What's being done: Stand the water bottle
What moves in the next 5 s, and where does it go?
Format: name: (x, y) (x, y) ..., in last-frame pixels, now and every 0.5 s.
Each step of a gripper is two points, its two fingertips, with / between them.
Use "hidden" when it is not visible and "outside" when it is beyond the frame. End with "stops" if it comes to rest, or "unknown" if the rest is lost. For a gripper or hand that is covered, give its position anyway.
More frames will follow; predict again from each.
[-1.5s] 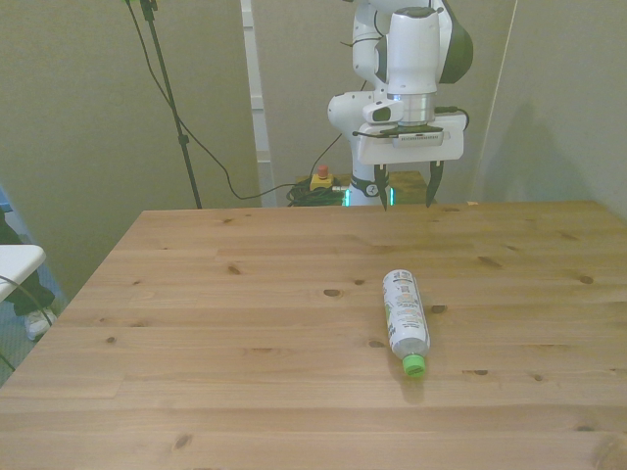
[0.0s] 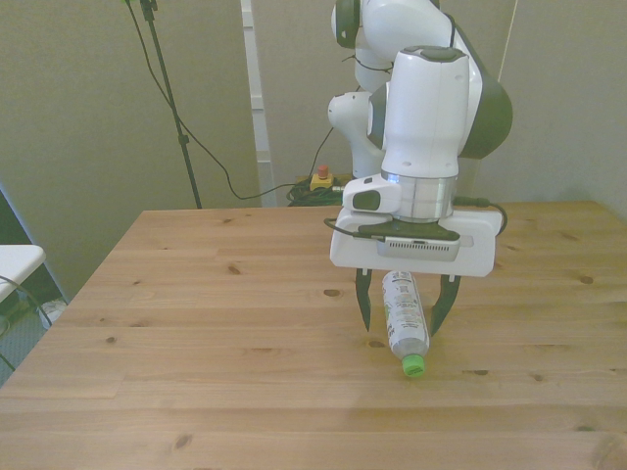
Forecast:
white-labeled plastic bottle with green cap: (406, 318) (406, 318) (406, 318) (406, 317) (406, 313) (406, 309) (406, 297) (410, 275) (423, 277) (432, 296) (434, 292)
white robot gripper with black fingers: (368, 331)/(431, 337) (376, 346)/(431, 351) (383, 361)/(432, 365) (390, 371)/(432, 374) (394, 362)/(430, 365) (398, 353)/(429, 356) (401, 321)/(430, 324) (406, 267)/(434, 272) (417, 252)/(446, 258) (426, 270)/(455, 276) (425, 264)/(458, 270)

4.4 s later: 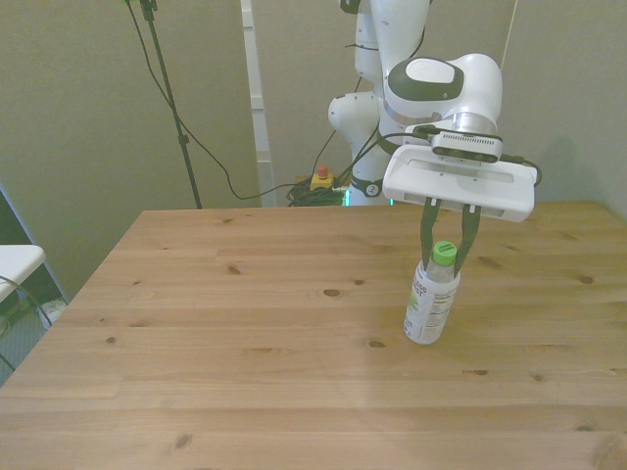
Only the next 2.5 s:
white robot gripper with black fingers: (425, 271)/(455, 278) (428, 264)/(457, 269) (411, 261)/(461, 271) (413, 229)/(477, 238) (404, 187)/(465, 195) (387, 169)/(439, 174)

